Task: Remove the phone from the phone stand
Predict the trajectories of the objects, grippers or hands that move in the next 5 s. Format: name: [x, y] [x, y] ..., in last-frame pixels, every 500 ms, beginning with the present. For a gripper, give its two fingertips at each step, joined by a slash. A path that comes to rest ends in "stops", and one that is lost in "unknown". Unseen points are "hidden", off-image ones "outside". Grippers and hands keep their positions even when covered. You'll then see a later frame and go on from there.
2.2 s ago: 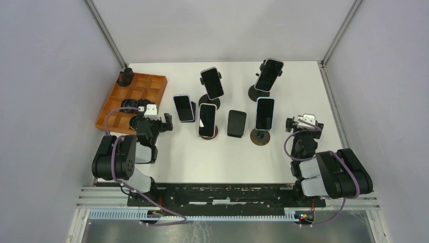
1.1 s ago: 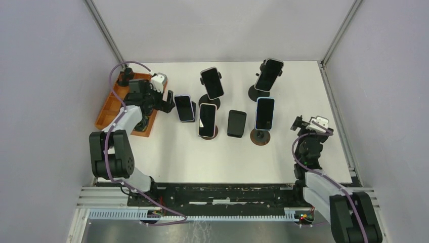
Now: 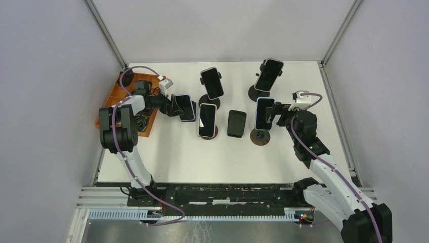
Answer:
phone with lavender case: [184, 107] [179, 107] [172, 107] [167, 108] [174, 110] [179, 112] [187, 112] [197, 108] [186, 114] [178, 119] [176, 117]
black folding phone stand: [188, 111] [183, 112] [176, 112] [171, 112] [177, 115] [181, 118] [189, 117] [199, 115] [189, 121] [180, 125] [178, 124]
robot's left gripper: [177, 107]/[185, 112] [185, 109]/[185, 110] [176, 114]/[177, 114] [165, 113]/[166, 114] [174, 117]/[175, 119] [176, 118]/[177, 120] [176, 106]/[181, 122] [172, 102]/[178, 122] [174, 105]/[178, 126] [176, 110]/[178, 125] [177, 118]/[177, 121]
robot's right gripper: [267, 108]/[286, 108] [264, 105]/[283, 104] [237, 113]/[253, 105] [191, 122]/[200, 110] [179, 119]/[185, 106] [181, 117]/[181, 115] [191, 119]/[191, 117] [202, 117]/[201, 116] [188, 120]/[186, 119] [182, 125]/[180, 124] [179, 123]/[178, 123]

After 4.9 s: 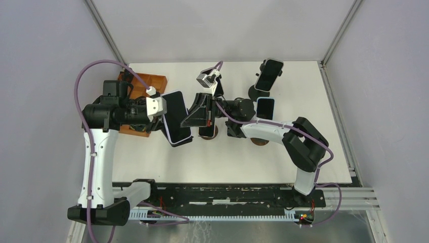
phone with lavender case: [176, 117] [176, 114] [176, 115] [176, 117] [182, 108] [218, 104] [193, 155] [181, 157] stops
black folding phone stand: [178, 124] [176, 124] [175, 124] [174, 126] [174, 127] [174, 121] [172, 101] [170, 96] [171, 98] [171, 106] [170, 114]
robot's left gripper: [177, 117]/[177, 123] [176, 117]/[176, 119] [175, 119]/[176, 121] [175, 122]/[176, 124] [175, 122]/[175, 124] [173, 114]/[173, 115] [168, 96]/[168, 97] [164, 91]/[165, 93] [166, 93]/[167, 95] [168, 101]/[169, 102] [169, 108]/[169, 110]
robot's right gripper: [179, 124]/[178, 123] [182, 123]/[178, 120] [184, 117]/[180, 109] [178, 100]/[177, 95] [186, 88]/[185, 86] [217, 80]/[217, 79] [185, 142]/[186, 141] [178, 138]/[180, 138] [177, 137]/[179, 137] [175, 138]/[189, 138] [173, 131]/[188, 126]

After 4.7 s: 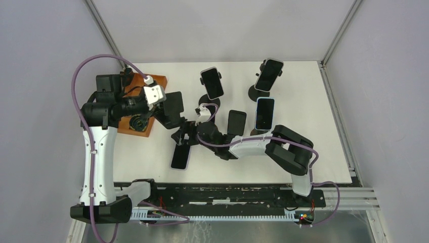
black folding phone stand: [170, 111] [170, 117] [171, 129] [172, 132] [173, 133] [175, 129] [178, 124] [179, 121] [181, 118] stops
robot's left gripper: [168, 105]/[169, 106] [169, 110]/[169, 112] [171, 119]/[171, 121] [173, 121]/[173, 123] [173, 115]/[174, 125] [170, 113]/[172, 129] [171, 116]/[172, 124] [173, 120]/[173, 124] [176, 115]/[176, 118] [176, 112]/[176, 114] [172, 98]/[175, 112]
robot's right gripper: [173, 134]/[188, 132] [184, 129]/[195, 123] [192, 129]/[189, 117] [181, 133]/[178, 127] [175, 128]/[175, 128] [185, 120]/[185, 120] [179, 125]/[179, 124] [178, 131]/[179, 122] [193, 128]/[200, 112] [204, 130]/[215, 116] [206, 129]/[220, 118]

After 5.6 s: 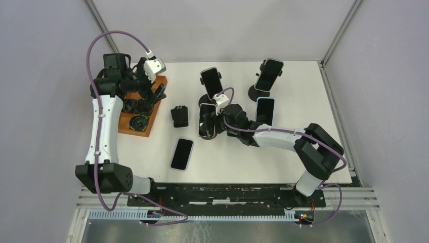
phone with cream case: [207, 120] [206, 119] [205, 119] [200, 119] [199, 119] [194, 123] [192, 124] [191, 123] [190, 122] [191, 120] [194, 120]
grey phone stand with round wooden base: [208, 128] [208, 128] [207, 128] [205, 127] [204, 126] [196, 129] [193, 130] [192, 129] stops
robot's left gripper: [154, 79]/[166, 95] [158, 87]/[169, 102] [160, 91]/[171, 106] [161, 94]/[171, 109] [163, 102]/[171, 117] [169, 109]/[173, 127] [177, 118]/[179, 135] [182, 126]/[182, 134] [182, 133]/[182, 133] [183, 129]/[183, 129] [182, 120]/[185, 131]
robot's right gripper: [201, 127]/[216, 119] [200, 124]/[213, 117] [201, 126]/[217, 121] [200, 123]/[206, 121] [198, 123]/[200, 122] [194, 130]/[195, 129] [190, 130]/[190, 129] [187, 128]/[187, 126] [187, 129]/[187, 127] [188, 127]/[188, 125] [189, 125]/[189, 124]

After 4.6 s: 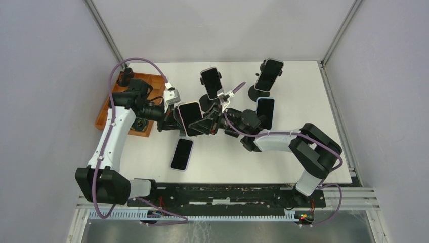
phone with cream case: [192, 119] [195, 120] [196, 119] [195, 116] [202, 115] [210, 118] [213, 135] [204, 154] [205, 154] [204, 155] [200, 154]
grey phone stand with round wooden base: [192, 125] [191, 127] [190, 125] [190, 123] [189, 121] [187, 120] [183, 110] [182, 106] [182, 105] [183, 107] [186, 109]
robot's left gripper: [183, 127]/[183, 127] [181, 118]/[184, 130] [182, 122]/[185, 132] [186, 125]/[187, 129] [186, 128]/[186, 128] [184, 127]/[184, 127] [182, 117]/[182, 117] stops
robot's right gripper: [189, 126]/[189, 123] [191, 126]/[191, 125] [195, 121]/[195, 120] [191, 119]/[191, 118] [191, 121]/[191, 117] [198, 122]/[198, 119] [202, 133]/[203, 132] [196, 153]/[198, 152] [191, 148]/[205, 148] [203, 155]/[218, 150] [197, 168]/[208, 158]

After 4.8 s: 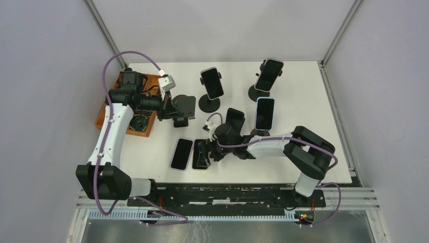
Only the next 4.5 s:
grey phone stand with round wooden base: [184, 107] [188, 113] [192, 121] [198, 124] stops
robot's left gripper: [184, 115]/[184, 115] [187, 119]/[187, 119] [190, 129]/[190, 129] [188, 121]/[190, 135] [180, 111]/[186, 126] [180, 111]/[186, 127] stops
robot's right gripper: [198, 165]/[210, 157] [202, 134]/[214, 124] [195, 117]/[199, 111] [197, 118]/[197, 118] [196, 119]/[196, 119] [194, 118]/[196, 116] [196, 112]/[206, 102] [220, 119]/[235, 108] [228, 120]/[244, 111] [227, 119]/[243, 109]

